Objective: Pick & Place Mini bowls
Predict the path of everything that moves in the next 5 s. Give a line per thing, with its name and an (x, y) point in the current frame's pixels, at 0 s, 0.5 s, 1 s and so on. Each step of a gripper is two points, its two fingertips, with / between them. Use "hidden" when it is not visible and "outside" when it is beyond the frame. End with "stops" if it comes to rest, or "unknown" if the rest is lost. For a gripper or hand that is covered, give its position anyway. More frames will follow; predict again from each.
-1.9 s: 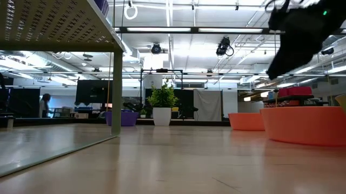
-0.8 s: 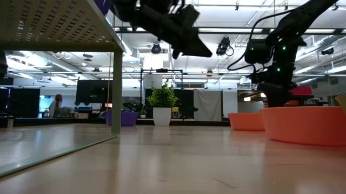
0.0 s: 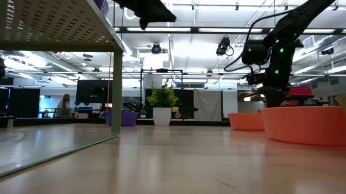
purple bowl: hidden (261, 79) (256, 42) (245, 50) (233, 37) (212, 25) (185, 12) (158, 0) hidden hidden hidden
robot's left gripper: (176, 19)/(176, 18) (171, 15)/(170, 14) outside (222, 26)/(210, 16) (216, 22)/(208, 16) (199, 2)/(198, 1) outside outside outside outside outside
robot's right gripper: (270, 113)/(270, 113) (254, 73)/(254, 73) (291, 25)/(290, 25) (280, 34)/(279, 34) (275, 27)/(274, 28) outside outside outside outside outside outside

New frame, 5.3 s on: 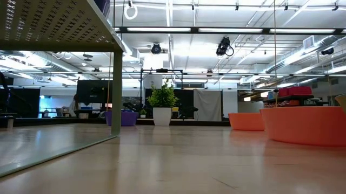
orange bowl: (249, 121) (249, 121) (249, 121) (249, 121) (249, 121) (249, 121) (249, 121) (249, 121) (249, 121) (247, 121) (241, 119)
robot's left gripper: outside outside outside (264, 46)/(265, 45) (260, 89)/(263, 88) (252, 90)/(256, 93) (245, 91)/(249, 93) (239, 63)/(243, 62) (182, 25)/(182, 23) (128, 31)/(128, 31) (112, 30)/(112, 29)
robot's right gripper: outside outside outside outside outside outside outside (296, 49)/(294, 52) (240, 90)/(241, 90) (234, 100)/(236, 100) (240, 121)/(241, 120)

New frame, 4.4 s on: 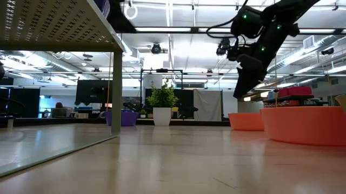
orange bowl: (249, 121) (242, 120) (231, 108) (197, 55) (210, 37) (215, 29) (217, 36) (214, 34) (207, 37) (202, 41) hidden
robot's left gripper: (138, 31)/(138, 31) (112, 26)/(112, 25) (112, 20)/(112, 19) outside outside (197, 5)/outside (193, 8)/(182, 0) (195, 16)/(186, 12) (194, 16)/(189, 14) (191, 23)/(191, 23) (201, 7)/(201, 7)
robot's right gripper: (234, 95)/(237, 96) (239, 118)/(241, 117) (226, 112)/(226, 112) (203, 48)/(203, 49) (228, 27)/(227, 27) (233, 8)/(232, 8) (228, 25)/(228, 26) (229, 23)/(228, 24) (215, 22)/(214, 23) (203, 10)/(200, 12) outside

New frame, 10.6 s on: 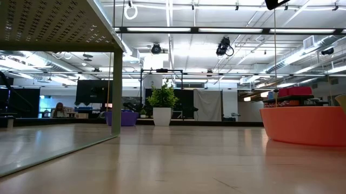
orange bowl: (313, 126) (313, 126) (313, 126) (313, 126) (313, 126) (306, 125) (299, 125) (295, 124) stops
green bowl: (345, 115) (345, 115) (345, 115) (345, 115) (345, 115) (345, 115) (345, 115) (345, 115) (345, 101) (325, 57) (272, 0)
robot's left gripper: outside outside outside (231, 3)/(232, 2) (250, 39)/(250, 39) (231, 44)/(231, 44) (196, 37)/(196, 37) (185, 31)/(185, 30) (187, 18)/(187, 17) outside outside

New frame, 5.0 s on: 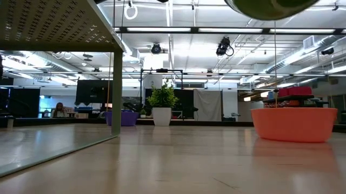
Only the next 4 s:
green bowl: (272, 0) hidden hidden hidden (224, 13) (217, 53) (215, 74) (214, 79) (212, 80)
robot's left gripper: outside outside outside outside outside (213, 24)/(211, 26) (204, 55)/(202, 58) (202, 69)/(200, 74) (199, 75)/(198, 76)
robot's right gripper: outside outside outside outside outside (224, 44)/(224, 45) (223, 66)/(223, 66) (223, 67)/(223, 67) (218, 62)/(218, 62)

